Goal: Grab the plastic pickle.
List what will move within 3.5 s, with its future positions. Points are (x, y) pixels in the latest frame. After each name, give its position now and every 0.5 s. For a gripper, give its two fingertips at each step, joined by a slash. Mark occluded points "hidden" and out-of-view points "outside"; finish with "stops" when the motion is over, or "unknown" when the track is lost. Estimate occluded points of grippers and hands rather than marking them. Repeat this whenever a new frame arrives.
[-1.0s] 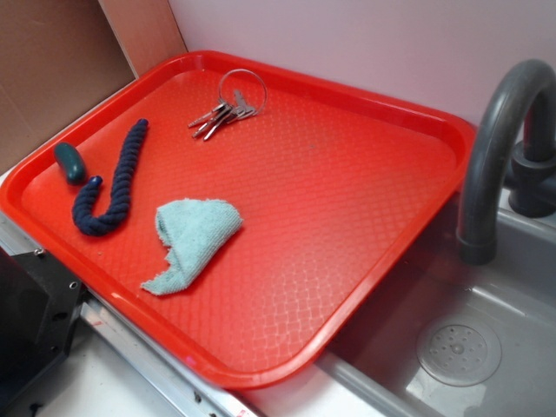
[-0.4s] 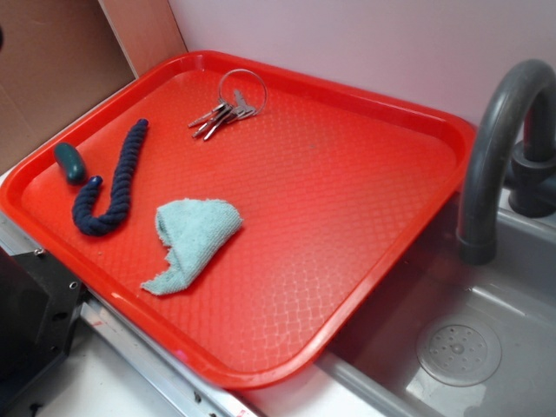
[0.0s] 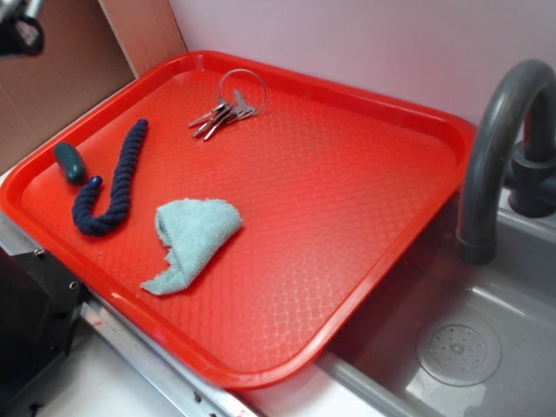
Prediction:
dark green plastic pickle: (70, 162) (70, 162) (70, 162) (70, 162) (72, 162) (67, 142) (55, 107) (45, 79)
robot's right gripper: outside/(14, 34) outside/(43, 61) (7, 114)/(68, 89) (34, 148)/(91, 126) (52, 168)/(106, 146) (64, 167)/(98, 152) (50, 149)/(88, 141) (57, 51)/(93, 49)

